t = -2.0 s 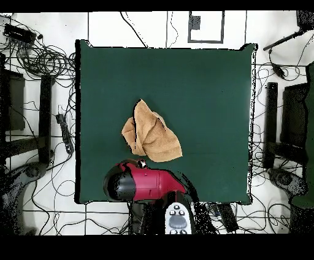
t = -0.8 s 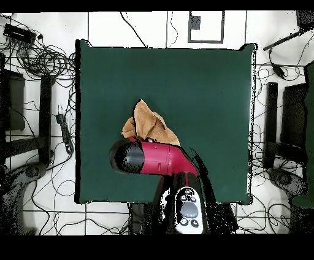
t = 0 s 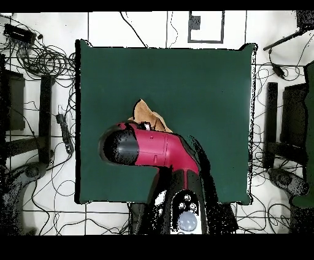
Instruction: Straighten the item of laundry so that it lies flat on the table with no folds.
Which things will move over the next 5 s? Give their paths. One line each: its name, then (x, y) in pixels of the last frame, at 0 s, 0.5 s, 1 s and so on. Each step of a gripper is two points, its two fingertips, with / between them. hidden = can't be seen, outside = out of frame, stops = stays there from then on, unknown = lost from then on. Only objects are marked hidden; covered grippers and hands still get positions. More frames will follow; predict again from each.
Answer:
gripper: (133, 126)/(144, 125) (134, 125)/(145, 125) (134, 125)/(144, 125) (135, 122)/(146, 122) (136, 127)/(147, 127) (140, 132)/(150, 132) (142, 141)/(152, 142) (130, 148)/(140, 149) (123, 151)/(133, 152) (127, 146)/(137, 147) (129, 140)/(139, 142)

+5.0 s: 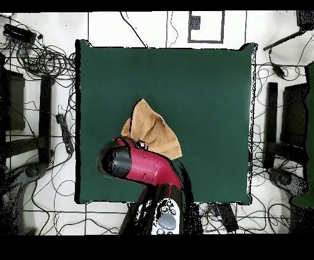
tan towel: (151, 134) (151, 134) (151, 135) (151, 136) (150, 138) (149, 137) (151, 132) (154, 130) (158, 130) (167, 132) (177, 137)
gripper: (129, 140)/(139, 142) (130, 139)/(140, 142) (128, 150)/(137, 153) (129, 156)/(133, 157) (128, 159)/(128, 159) (120, 158)/(120, 158) (131, 139)/(131, 139) (148, 134)/(148, 135) (160, 131)/(160, 131) (169, 135)/(169, 135) (183, 141)/(183, 141)

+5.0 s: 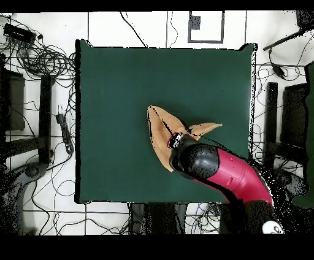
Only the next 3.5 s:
tan towel: (177, 137) (173, 136) (173, 137) (173, 135) (172, 126) (171, 122) stops
gripper: (183, 141)/(183, 141) (176, 141)/(176, 141) (167, 143)/(167, 143) (170, 136)/(175, 137) (176, 126)/(187, 129) (202, 105)/(214, 108) (207, 107)/(220, 109) (178, 123)/(190, 125)

